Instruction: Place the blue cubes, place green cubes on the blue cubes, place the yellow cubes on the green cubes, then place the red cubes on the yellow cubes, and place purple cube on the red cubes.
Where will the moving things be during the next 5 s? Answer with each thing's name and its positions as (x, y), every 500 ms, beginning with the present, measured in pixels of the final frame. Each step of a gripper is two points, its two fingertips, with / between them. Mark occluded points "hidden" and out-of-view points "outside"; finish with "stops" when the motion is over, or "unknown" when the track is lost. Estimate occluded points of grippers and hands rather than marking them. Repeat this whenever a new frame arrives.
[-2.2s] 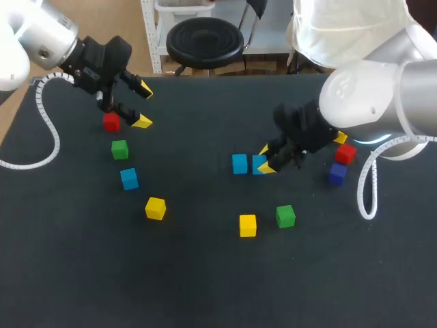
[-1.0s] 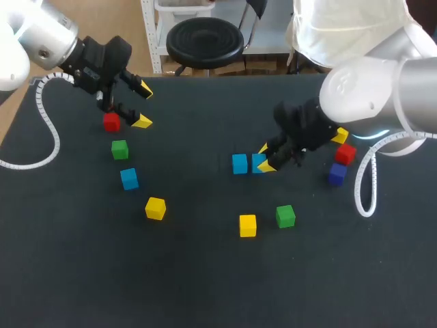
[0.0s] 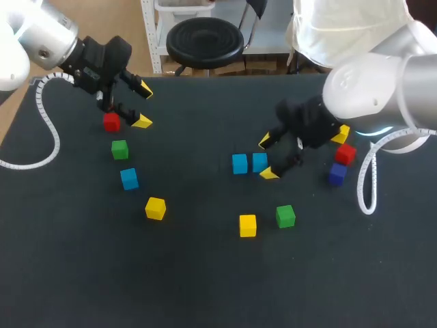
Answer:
robot's left gripper: (150, 96)/(148, 123) (150, 96)/(148, 123) (150, 96)/(148, 123) (150, 96)/(149, 122) (126, 112)/(125, 141) (114, 125)/(116, 156) (116, 135)/(119, 164) (106, 172)/(111, 201) (117, 166)/(125, 193) (123, 160)/(129, 185) (124, 162)/(131, 187)
robot's right gripper: (264, 175)/(263, 147) (279, 174)/(278, 144) (289, 175)/(287, 142) stops

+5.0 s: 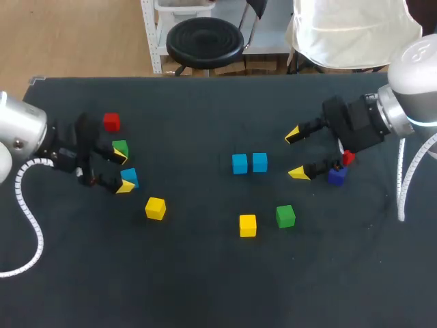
light blue cube: (130, 179) (130, 178) (131, 176) (139, 176) (152, 173) (165, 169) (175, 163) (183, 155) (188, 150) (188, 152) (192, 153)
robot's left gripper: (124, 162)/(131, 187) (128, 168)/(132, 181) (130, 170)/(132, 179) (141, 168)/(142, 178) (163, 165)/(163, 175) (170, 162)/(170, 172) (170, 162)/(170, 172) (183, 148)/(183, 158) (189, 143)/(188, 152) (190, 146)/(190, 156) (191, 146)/(191, 156)
robot's right gripper: (291, 173)/(288, 141) (291, 173)/(288, 141) (291, 173)/(288, 141) (291, 173)/(288, 141) (291, 173)/(288, 141) (291, 173)/(288, 141) (291, 173)/(288, 141) (291, 173)/(288, 141) (295, 166)/(289, 134) stops

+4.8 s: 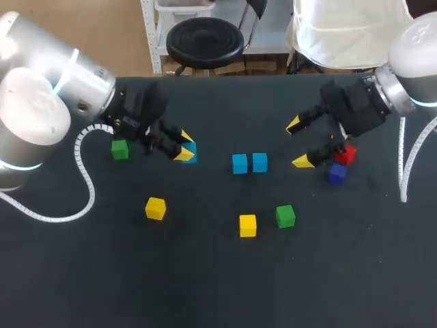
light blue cube: (189, 152) (196, 155) (203, 157) (207, 158) (211, 158) (213, 159) (213, 160) (214, 161) (215, 161) (217, 165) (218, 164)
robot's left gripper: (191, 146)/(191, 156) (195, 140)/(195, 150) (205, 150)/(205, 159) (209, 154)/(209, 163) (209, 154)/(209, 163) (226, 148)/(225, 158) (220, 149)/(220, 159) (215, 154)/(216, 163) (217, 154)/(218, 164) (219, 157)/(219, 167) (221, 157)/(221, 166)

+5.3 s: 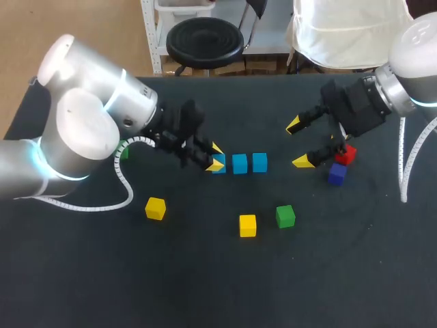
robot's left gripper: (220, 157)/(220, 166) (221, 156)/(221, 166) (220, 156)/(220, 165) (220, 157)/(220, 166) (220, 158)/(220, 167) (221, 157)/(221, 166) (221, 157)/(221, 167) (221, 144)/(223, 171) (230, 130)/(230, 160) (230, 122)/(229, 152) (217, 114)/(214, 146)

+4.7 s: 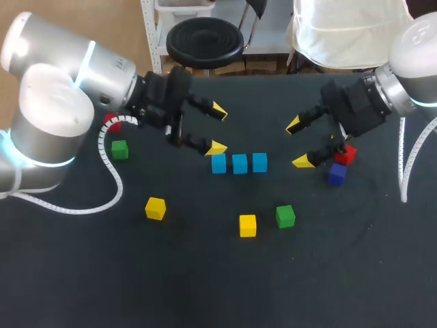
robot's left gripper: (225, 117)/(224, 148) (209, 110)/(205, 142) (183, 97)/(181, 126) (180, 96)/(178, 123) (177, 92)/(175, 121) (165, 86)/(163, 113) stops
robot's right gripper: (295, 163)/(289, 132) (295, 163)/(289, 132) (295, 163)/(289, 132) (295, 163)/(289, 132) (295, 163)/(289, 132) (295, 163)/(289, 132) (307, 182)/(301, 150) (313, 233)/(302, 197) (308, 236)/(294, 199) (295, 233)/(283, 197) (291, 227)/(282, 202)

